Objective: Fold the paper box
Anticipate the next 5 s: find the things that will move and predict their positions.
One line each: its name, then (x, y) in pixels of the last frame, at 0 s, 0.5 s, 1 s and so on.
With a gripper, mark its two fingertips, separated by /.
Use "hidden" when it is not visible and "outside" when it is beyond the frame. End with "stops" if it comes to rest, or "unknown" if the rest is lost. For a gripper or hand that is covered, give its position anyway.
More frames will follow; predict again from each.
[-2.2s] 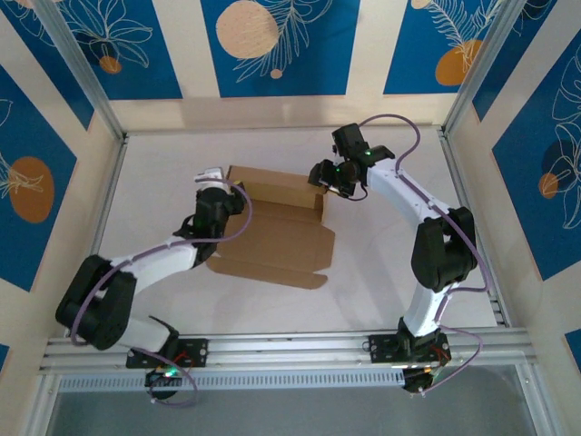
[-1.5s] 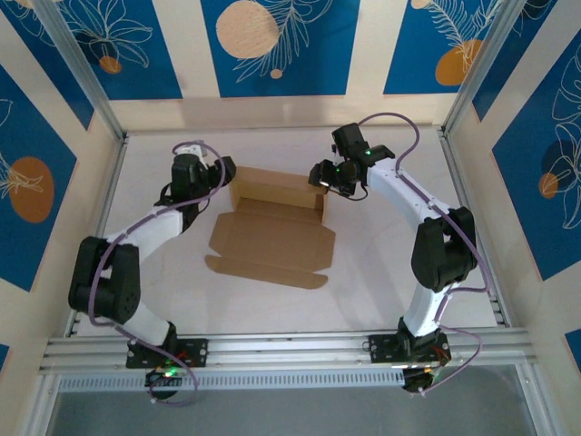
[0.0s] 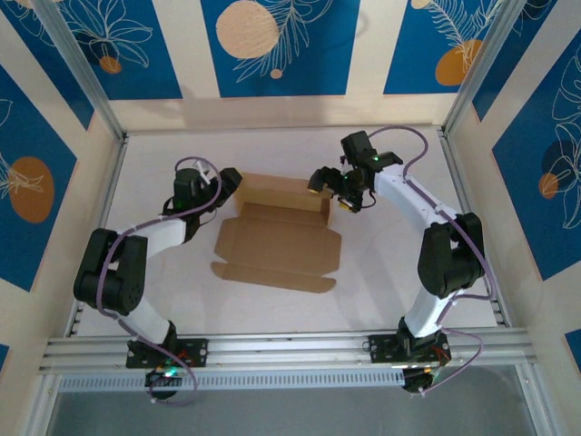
brown cardboard box: (279, 230) (277, 229) (279, 229) (283, 229) (283, 227) (284, 226) (282, 232) (281, 232) (284, 213) (295, 186) (289, 183)
robot's left gripper: (232, 186)/(241, 175) (239, 184)/(241, 176) (235, 190)/(239, 177) (215, 184)/(229, 170) (206, 191)/(222, 177) (205, 186)/(221, 172) (193, 191)/(212, 181) (195, 193)/(215, 185) stops
robot's right gripper: (313, 191)/(339, 204) (307, 190)/(326, 209) (317, 187)/(342, 204) (298, 176)/(314, 171) (287, 181)/(299, 177) (304, 152)/(320, 153) (283, 161)/(300, 137) (281, 198)/(293, 170) (293, 168)/(312, 158) (326, 174)/(340, 184) (312, 201)/(329, 211)

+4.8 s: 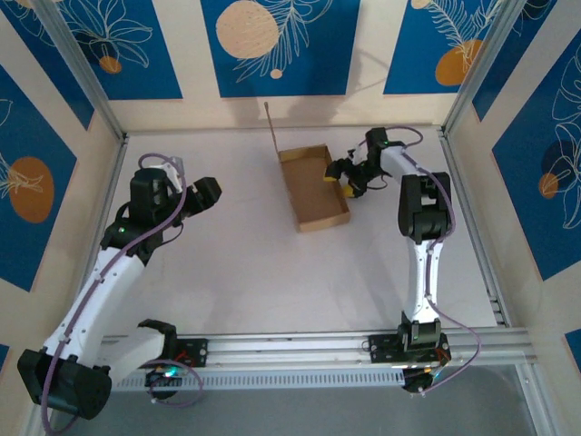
brown cardboard box: (308, 180) (281, 185) (271, 186) (269, 187) (265, 189) (266, 190) (268, 190) (270, 191) (273, 194) stops
robot's left gripper: (199, 194)/(218, 185) (181, 188)/(204, 178) (180, 194)/(203, 183) (177, 196)/(201, 185) (174, 195)/(199, 185) (172, 194)/(197, 184) (172, 194)/(197, 184) (172, 194)/(197, 184) (172, 194)/(197, 185) (185, 203)/(208, 197) (186, 195)/(213, 193)
robot's right gripper: (323, 180)/(338, 192) (285, 231)/(307, 239) (306, 168)/(332, 169) (314, 186)/(330, 185) (314, 221)/(331, 218) (314, 201)/(326, 198) (319, 207)/(325, 206) (323, 207)/(325, 205) (326, 216)/(336, 212) (320, 197)/(344, 194) (319, 130)/(350, 130)

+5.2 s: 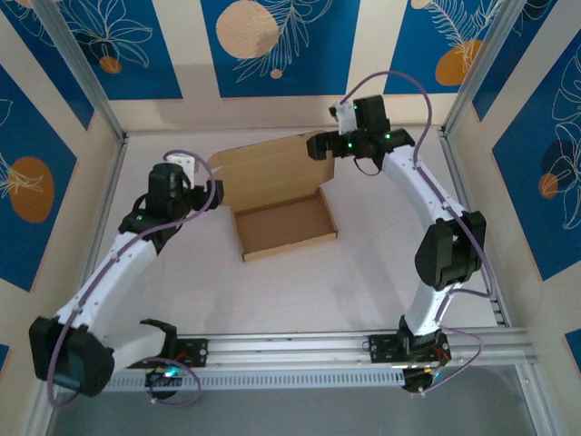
brown cardboard box: (275, 195) (275, 195) (273, 196) (273, 195) (273, 197) (273, 202) (273, 211) (274, 222) (275, 228) stops
robot's left gripper: (185, 183)/(216, 183) (200, 171)/(227, 174) (213, 167)/(227, 169) (215, 170)/(225, 169) (221, 171)/(233, 168) (223, 175)/(234, 170) (225, 190)/(235, 186) (226, 205)/(235, 202) (223, 228)/(232, 226) (220, 233)/(229, 231) (229, 228)/(239, 228)
robot's right gripper: (311, 147)/(339, 140) (307, 156)/(330, 141) (312, 160)/(327, 152) (308, 168)/(321, 164) (310, 170)/(322, 170) (310, 179)/(320, 179) (313, 194)/(322, 193) (314, 208)/(323, 207) (306, 226)/(325, 221) (310, 231)/(331, 223) (335, 187)/(359, 192)

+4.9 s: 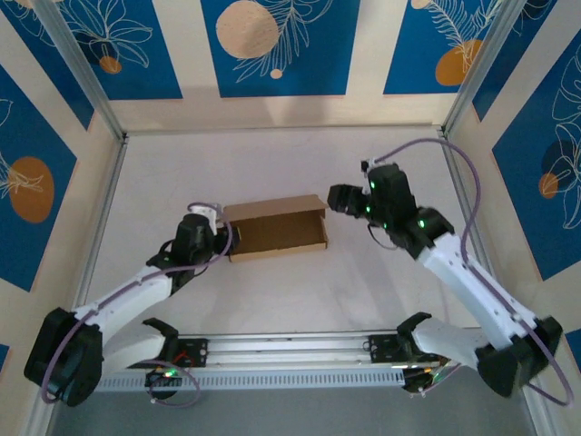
robot's left gripper: (227, 231)/(237, 231) (227, 232)/(247, 233) (219, 242)/(242, 243) (197, 227)/(223, 226) (211, 223)/(234, 218) (223, 226)/(238, 221) (230, 220)/(237, 218) (230, 220)/(237, 218) (229, 220)/(236, 218) (223, 216)/(231, 213) (228, 218)/(233, 217)
robot's right gripper: (334, 193)/(358, 196) (321, 209)/(341, 214) (319, 220)/(339, 223) (319, 222)/(340, 224) (319, 227)/(339, 228) (321, 228)/(329, 230) (325, 222)/(334, 224) (323, 224)/(331, 227) (321, 222)/(327, 222) (321, 221)/(327, 221) (320, 222)/(336, 224)

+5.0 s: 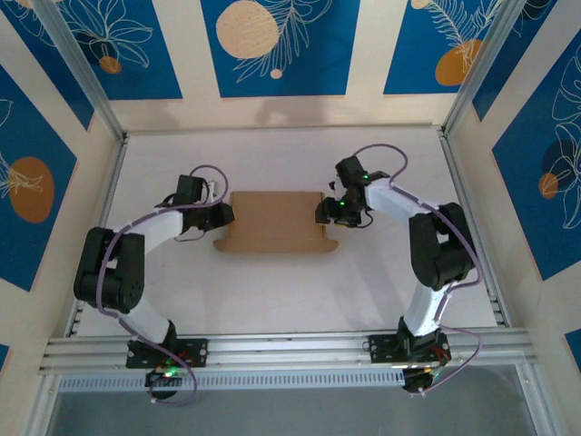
brown cardboard box: (276, 223) (276, 223) (273, 220) (272, 218) (273, 219) (273, 219) (276, 217) (281, 213) (282, 208) (280, 205) (280, 219)
robot's left gripper: (229, 218)/(233, 217) (228, 217)/(230, 217) (228, 216)/(228, 216) (226, 215)/(226, 215) (227, 215)/(227, 215) (226, 214)/(226, 214) (209, 215)/(222, 209) (246, 213)/(263, 239) (269, 219)/(272, 247) (274, 212)/(274, 224) (270, 206)/(271, 220)
robot's right gripper: (320, 222)/(336, 224) (315, 213)/(335, 226) (303, 213)/(320, 228) (309, 198)/(319, 215) (315, 209)/(334, 223) (300, 208)/(314, 222) (309, 208)/(315, 219) (318, 209)/(322, 221) (320, 208)/(323, 221) (322, 203)/(324, 216) (337, 194)/(348, 215)

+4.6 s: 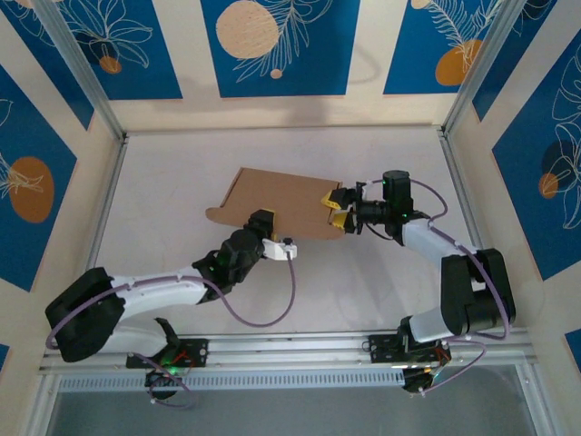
brown cardboard box: (280, 204) (281, 223) (282, 241) (282, 253) stops
robot's left gripper: (273, 212)/(274, 224) (269, 204)/(270, 221) (273, 236)/(271, 254) (280, 244)/(279, 260) (280, 245)/(279, 260) (279, 245)/(279, 260) (279, 246)/(279, 260) (279, 246)/(279, 260) (276, 246)/(277, 260) (278, 244)/(279, 257) (279, 242)/(281, 256)
robot's right gripper: (322, 202)/(325, 217) (345, 192)/(357, 209) (351, 211)/(368, 206) (344, 243)/(357, 230) (345, 241)/(348, 238) (345, 238)/(346, 238) (344, 239)/(346, 238) (344, 244)/(347, 242) (341, 241)/(341, 241) (337, 236)/(338, 236) (339, 235)/(340, 235)

